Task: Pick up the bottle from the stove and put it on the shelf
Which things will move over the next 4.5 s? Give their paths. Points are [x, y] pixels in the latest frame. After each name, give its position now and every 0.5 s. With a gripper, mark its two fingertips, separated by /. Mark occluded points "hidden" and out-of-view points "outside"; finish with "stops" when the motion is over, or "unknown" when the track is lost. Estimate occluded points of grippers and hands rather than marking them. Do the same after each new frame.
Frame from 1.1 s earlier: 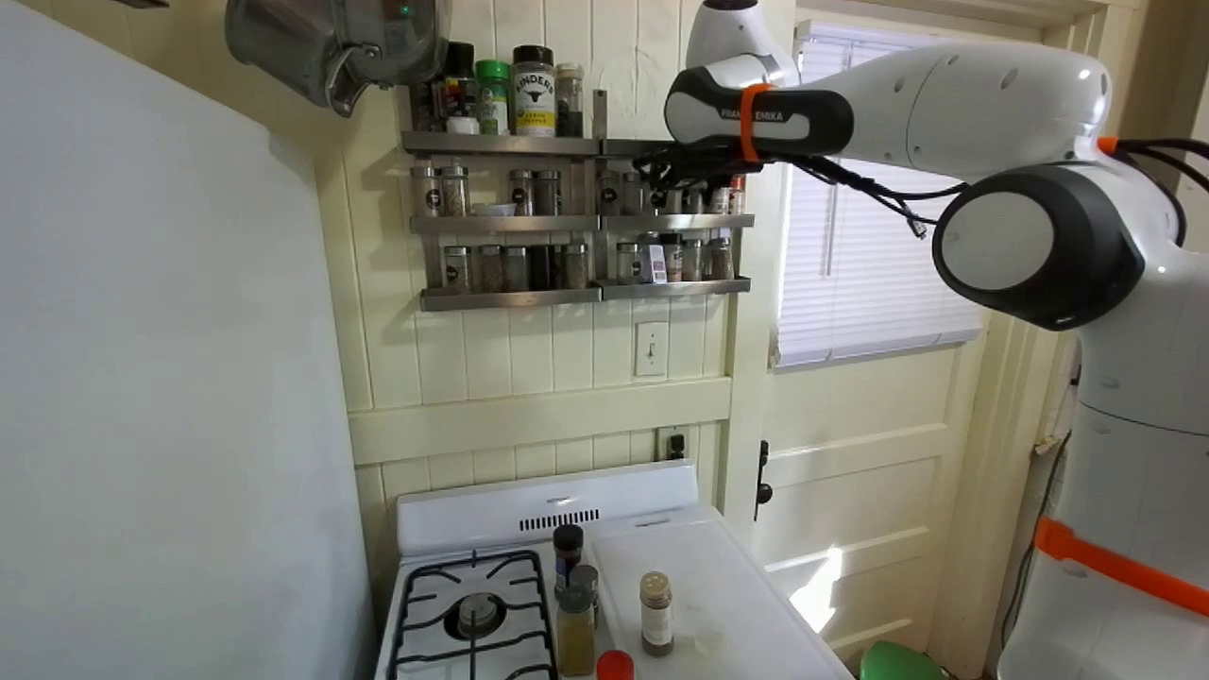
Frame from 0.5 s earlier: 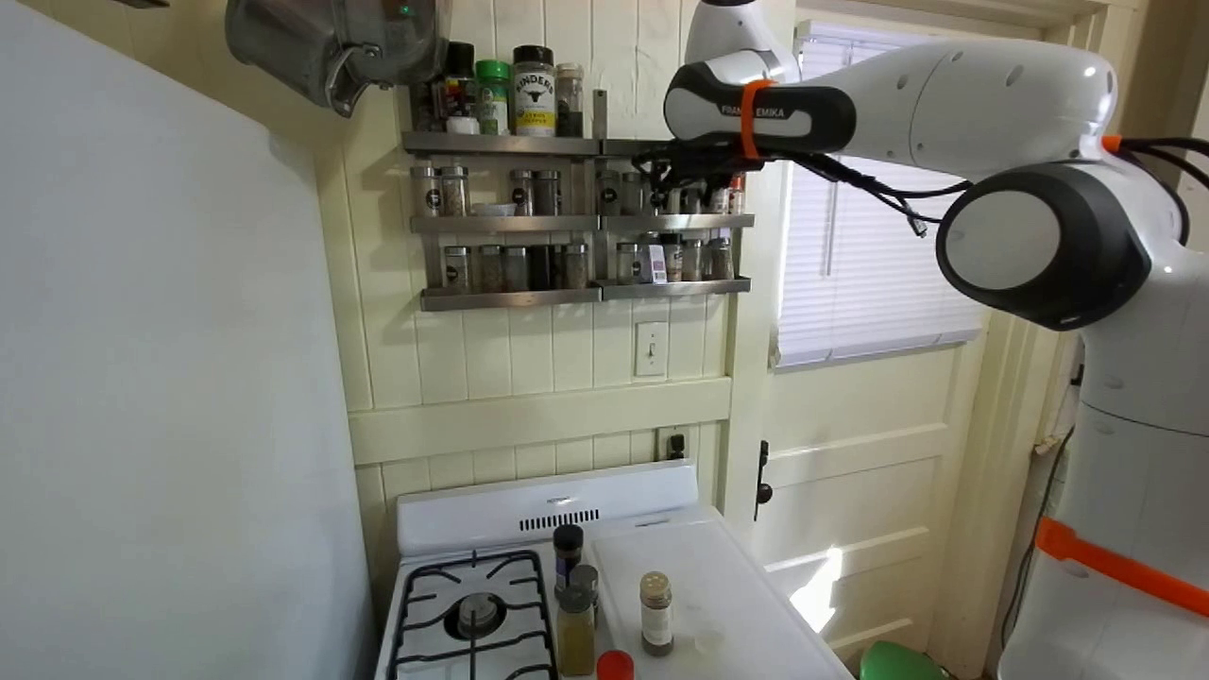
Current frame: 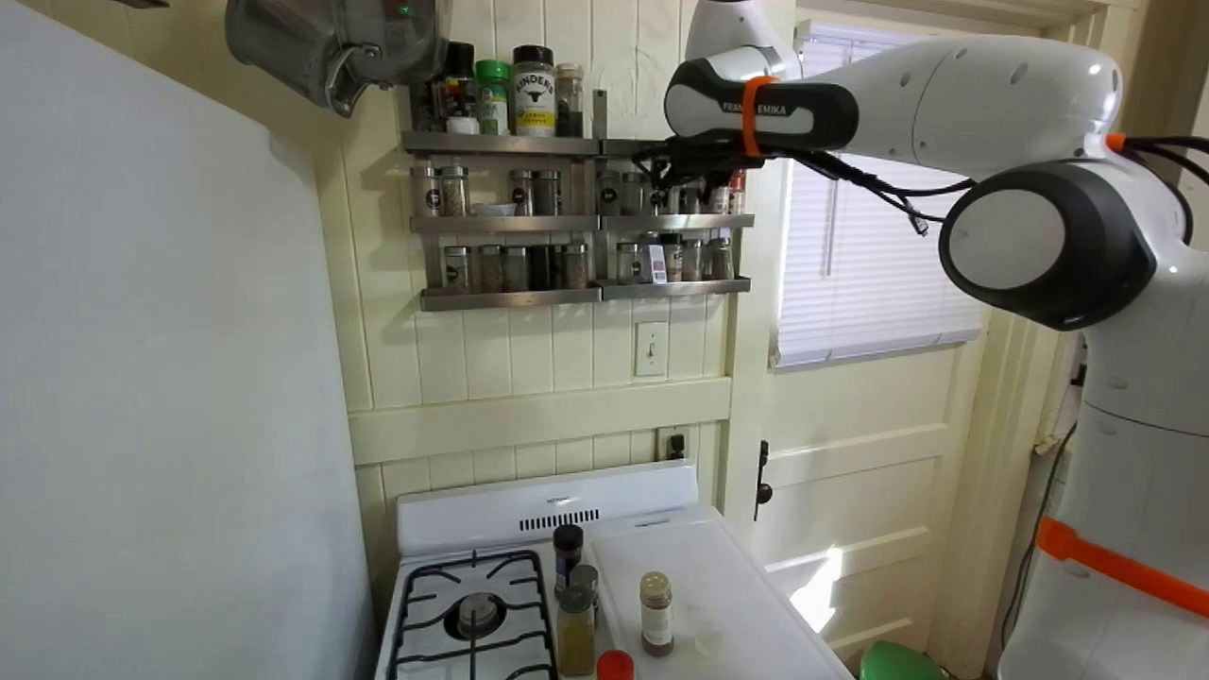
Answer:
gripper: [706, 202]/[668, 204] [706, 200]/[667, 202] [709, 203]/[670, 206] [711, 202]/[672, 206] [719, 196]/[678, 200] [717, 169]/[677, 175] [703, 147]/[664, 154] [703, 161]/[664, 167] [711, 201]/[669, 205] [717, 259]/[671, 261]

